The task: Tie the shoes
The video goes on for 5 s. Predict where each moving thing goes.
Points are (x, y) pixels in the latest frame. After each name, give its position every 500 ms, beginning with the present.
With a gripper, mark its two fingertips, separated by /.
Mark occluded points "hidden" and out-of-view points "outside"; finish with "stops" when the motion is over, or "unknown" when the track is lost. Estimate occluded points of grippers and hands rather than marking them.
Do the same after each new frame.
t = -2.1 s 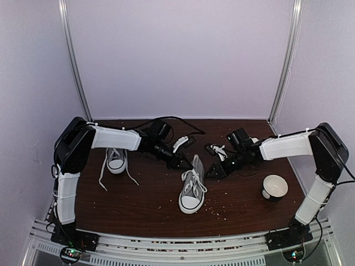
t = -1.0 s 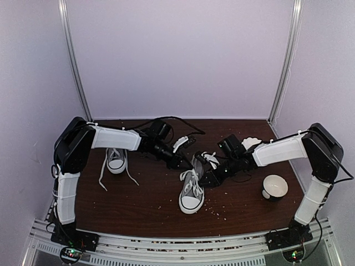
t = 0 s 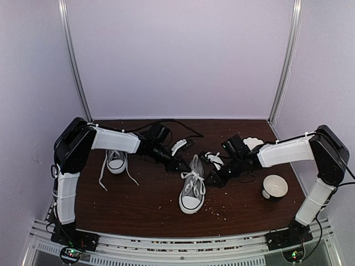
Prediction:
robot's left gripper: (190, 171)/(190, 171) (184, 169)/(184, 169) (187, 165)/(187, 169) (196, 165)/(195, 172) (193, 173)/(193, 176) (194, 174)/(194, 176) (194, 172)/(194, 175) (193, 173)/(193, 173) (190, 173)/(190, 173) (189, 173)/(189, 173) (187, 169)/(186, 175)

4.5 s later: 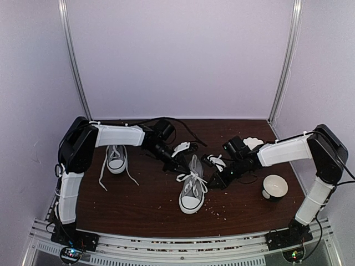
gray sneaker with white laces: (192, 186) (192, 186) (192, 186) (192, 186) (192, 186) (192, 186) (193, 186) (195, 185) (214, 161) (216, 158) (216, 158)
gray sneaker with white laces: (116, 154) (116, 154) (116, 154) (116, 154) (116, 154) (116, 154) (116, 154) (116, 154) (116, 154) (130, 160) (150, 171)
robot's left gripper: (189, 173)/(189, 173) (187, 168)/(186, 175) (180, 171)/(181, 181) (185, 178)/(186, 178) (181, 179)/(181, 179) (170, 163)/(173, 175) (108, 128)/(129, 133) (93, 148)/(113, 148) (105, 147)/(122, 146) (116, 151)/(116, 151) (146, 165)/(146, 165)
robot's right gripper: (208, 186)/(208, 186) (208, 187)/(211, 184) (203, 192)/(209, 188) (204, 191)/(204, 191) (204, 191)/(204, 191) (203, 165)/(211, 162) (186, 150)/(201, 150) (193, 156)/(194, 156) (210, 133)/(211, 133) (206, 135)/(224, 131) (244, 130)/(261, 134)

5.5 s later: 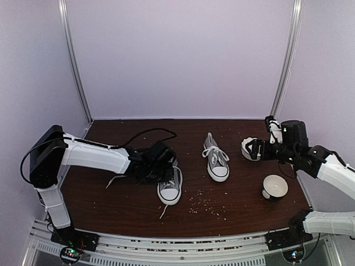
robot's left gripper: (168, 175)/(168, 175) (160, 165)/(178, 166) (119, 160)/(137, 164) (121, 168)/(138, 175) (115, 177)/(127, 180) (136, 186)/(136, 186) (155, 187)/(155, 187) (152, 189)/(152, 189) (146, 188)/(146, 188) (140, 184)/(140, 184) (140, 175)/(140, 176)
robot's right gripper: (246, 146)/(265, 145) (249, 119)/(270, 118) (214, 166)/(225, 161) (191, 175)/(200, 171) (178, 178)/(185, 176) (186, 178)/(186, 178) (180, 159)/(180, 159) (193, 167)/(203, 161) (185, 199)/(196, 190) (201, 197)/(201, 197) (200, 155)/(200, 155)

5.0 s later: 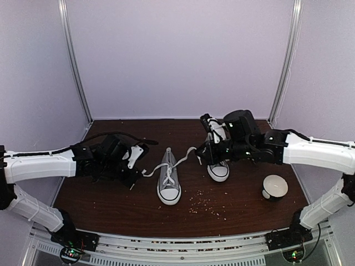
robot's left gripper: (142, 176)/(142, 176) (153, 179)/(153, 179) (154, 174)/(154, 174) (161, 168)/(161, 168) (157, 168)/(157, 168) (156, 168)/(156, 168) (154, 166)/(158, 171) (149, 146)/(152, 149) (161, 171)/(163, 173) (161, 174)/(161, 174) (161, 177)/(163, 179)
robot's right gripper: (196, 153)/(196, 153) (153, 150)/(153, 150) (152, 153)/(161, 151) (161, 162)/(165, 156) (160, 171)/(163, 163) (154, 172)/(157, 165) (155, 168)/(155, 168) (159, 182)/(159, 182) (163, 187)/(163, 187) stops

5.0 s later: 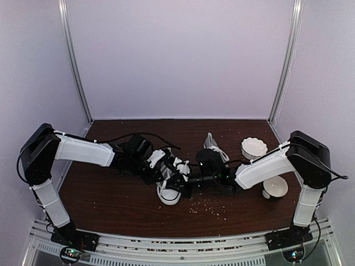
robot's left gripper: (161, 177)/(163, 180) (159, 176)/(159, 177) (150, 164)/(150, 164) (143, 176)/(148, 182) (156, 168)/(161, 180) (163, 166)/(164, 170) (159, 158)/(159, 158) (162, 158)/(162, 158) (163, 159)/(163, 159) stops
robot's right gripper: (164, 185)/(164, 185) (165, 183)/(165, 183) (170, 167)/(170, 167) (166, 152)/(166, 152) (169, 151)/(169, 151) (169, 149)/(169, 149) (172, 155)/(172, 155) (170, 166)/(170, 166) (180, 168)/(186, 163) (174, 174)/(176, 169) (171, 168)/(174, 164)

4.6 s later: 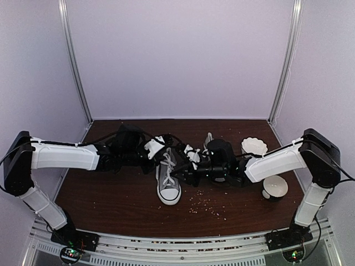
robot's left gripper: (165, 158)/(165, 158) (166, 158)/(166, 158) (166, 157)/(167, 157) (167, 157)/(167, 157) (167, 157)/(167, 157) (165, 157)/(165, 157) (159, 160)/(166, 171) (154, 181)/(159, 186) (153, 184)/(153, 184) (121, 174)/(121, 174) (113, 169)/(113, 169)
robot's right gripper: (171, 174)/(174, 169) (170, 169)/(173, 165) (171, 170)/(174, 166) (170, 167)/(172, 163) (171, 166)/(171, 166) (170, 173)/(170, 173) (181, 179)/(182, 179) (182, 181)/(182, 181) (183, 179)/(183, 179) (205, 173)/(205, 173) (222, 172)/(222, 172)

